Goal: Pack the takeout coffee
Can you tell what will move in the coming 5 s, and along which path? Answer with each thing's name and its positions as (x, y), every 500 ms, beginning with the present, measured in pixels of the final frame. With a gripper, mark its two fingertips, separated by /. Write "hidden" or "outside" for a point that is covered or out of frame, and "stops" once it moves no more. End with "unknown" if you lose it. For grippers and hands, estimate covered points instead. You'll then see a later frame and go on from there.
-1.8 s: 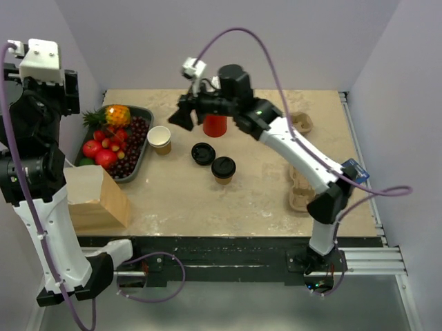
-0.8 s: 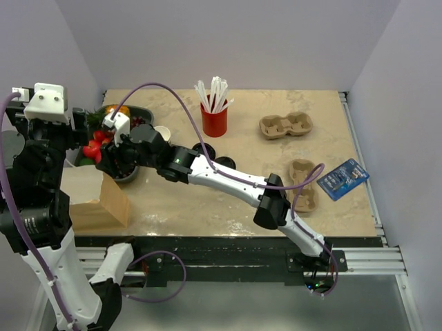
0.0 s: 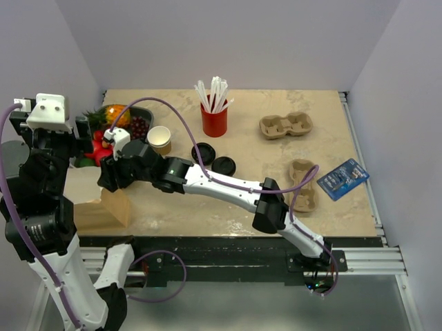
brown paper bag: (90, 199) (101, 200) (126, 195) (170, 178) (177, 185) (182, 192) (183, 194) (184, 194) (183, 191) (180, 193) (169, 190)
robot's left gripper: (50, 114)/(84, 117) (63, 117)/(96, 125) (78, 116)/(107, 133) (117, 137)/(135, 152) (133, 150)/(148, 165) (143, 151)/(154, 163) (145, 152)/(156, 164) (136, 157)/(152, 174) (151, 169)/(157, 175) (152, 172)/(152, 172) (141, 172)/(141, 172)
robot's right gripper: (99, 183)/(110, 175) (126, 173)/(131, 169) (146, 160)/(147, 160) (191, 145)/(191, 145) (205, 156)/(206, 156) (207, 157)/(207, 157) (207, 158)/(207, 158) (207, 157)/(208, 157) (206, 156)/(206, 156) (212, 145)/(225, 133) (234, 181)/(231, 159)

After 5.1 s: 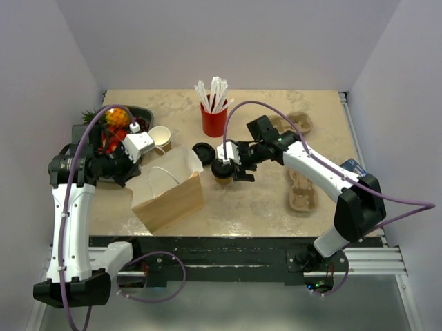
brown paper bag: (166, 189) (165, 187) (165, 187) (166, 185) (166, 185) (178, 183) (201, 175) (217, 173) (220, 171) (217, 172) (216, 172)
coffee cup with black lid: (223, 170) (223, 170) (223, 169) (222, 153) (227, 140) stops
robot's left gripper: (141, 172)/(141, 172) (139, 171)/(139, 171) (139, 171)/(139, 171) (139, 170)/(139, 170) (139, 169)/(139, 169) (149, 167)/(149, 167) (188, 157)/(188, 157) (204, 157)/(204, 157) (198, 156)/(198, 156) stops
robot's right gripper: (234, 180)/(229, 159) (233, 185)/(224, 163) (219, 178)/(213, 158) (217, 164)/(213, 145) (221, 151)/(218, 132) (223, 152)/(225, 126) (278, 142)/(293, 126) (300, 176)/(315, 169) (300, 181)/(310, 177) (299, 183)/(309, 180) (300, 184)/(308, 182)

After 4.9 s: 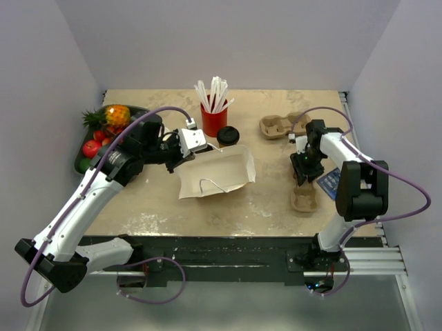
brown paper bag: (216, 172) (216, 173) (216, 173) (215, 176) (214, 186) (218, 189) (223, 189) (227, 189) stops
cardboard cup carrier: (304, 185) (306, 187) (309, 188) (309, 178) (309, 145) (294, 139) (274, 143) (233, 165) (224, 173) stops
robot's left gripper: (195, 157)/(195, 157) (195, 157)/(195, 157) (195, 157)/(195, 157) (195, 159)/(195, 159) (195, 165)/(195, 165) (203, 173)/(203, 173) (211, 167)/(211, 167) (215, 164)/(215, 164) (213, 163)/(213, 163) (210, 169)/(210, 169) (208, 172)/(208, 172)
robot's right gripper: (300, 184)/(308, 182) (302, 186)/(311, 184) (305, 187)/(312, 185) (305, 181)/(312, 179) (306, 143)/(313, 138) (286, 124)/(292, 115) (278, 149)/(281, 137) (237, 170)/(236, 158) (227, 187)/(224, 176) (230, 184)/(228, 173) (230, 179)/(230, 168)

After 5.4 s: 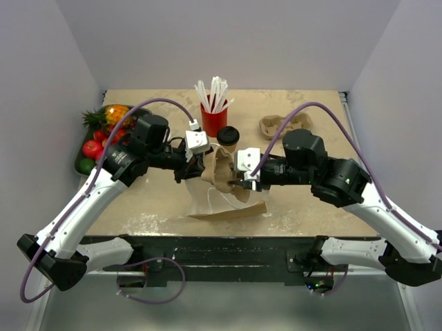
brown paper bag: (227, 192) (229, 189) (231, 186) (233, 184) (237, 186) (249, 192) (251, 192) (254, 193) (256, 195) (265, 203) (273, 204)
cardboard cup carrier: (226, 174) (229, 175) (232, 176) (236, 176) (245, 178) (252, 188) (253, 188) (257, 186) (259, 186) hidden (271, 192)
robot's left gripper: (208, 173)/(208, 173) (207, 172)/(207, 172) (214, 163)/(214, 163) (213, 164)/(213, 164) (213, 168)/(213, 169) (212, 168)/(214, 178) (218, 176)/(216, 192) (227, 192)/(227, 193) (224, 211)/(224, 211) (229, 207)/(229, 207) (210, 158)/(212, 176)
robot's right gripper: (231, 180)/(231, 169) (237, 189)/(236, 178) (240, 189)/(237, 180) (243, 184)/(241, 175) (248, 186)/(246, 176) (252, 194)/(250, 185) (254, 195)/(253, 186) (257, 194)/(256, 185) (263, 190)/(263, 181) (270, 196)/(268, 187) (273, 197)/(272, 188)

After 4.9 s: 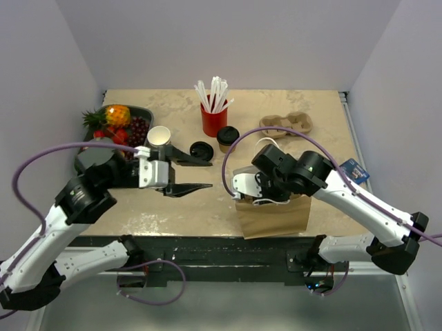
robot's left gripper: (214, 164)/(214, 182) (236, 147)/(240, 158) (246, 157)/(246, 169) (254, 169)/(254, 180) (262, 171)/(262, 172) (257, 174)/(257, 174) (257, 154)/(258, 169) (259, 162)/(259, 170) (256, 169)/(256, 169) (245, 176)/(245, 176) (247, 181)/(247, 181)
robot's right gripper: (272, 197)/(271, 188) (275, 195)/(273, 186) (279, 197)/(276, 189) (281, 200)/(280, 191) (282, 198)/(280, 189) (278, 194)/(276, 185) (279, 192)/(276, 184) (280, 195)/(277, 186) (279, 193)/(276, 184) (273, 200)/(271, 191) (271, 202)/(268, 194)

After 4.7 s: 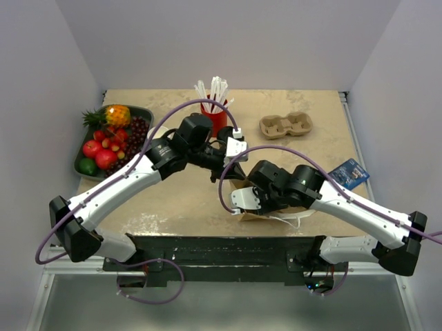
brown paper bag: (272, 197) (272, 199) (270, 199) (271, 199) (270, 196) (269, 192) (266, 187) (263, 182) (260, 178) (250, 166) (243, 159)
robot's left gripper: (245, 177)/(245, 177) (250, 180)/(250, 180) (249, 180)/(249, 180) (250, 179)/(250, 179) (249, 179)/(249, 179) (251, 173)/(251, 173) (244, 156)/(243, 165) (257, 138)/(257, 153) (268, 139)/(268, 139) (261, 122)/(261, 122) (250, 132)/(251, 134)
robot's right gripper: (272, 202)/(270, 193) (268, 203)/(265, 195) (265, 205)/(262, 197) (268, 206)/(266, 198) (270, 211)/(266, 195) (256, 195)/(255, 171) (275, 169)/(282, 144) (281, 199)/(285, 175) (271, 168)/(271, 167) (258, 142)/(258, 142) (255, 162)/(255, 162)

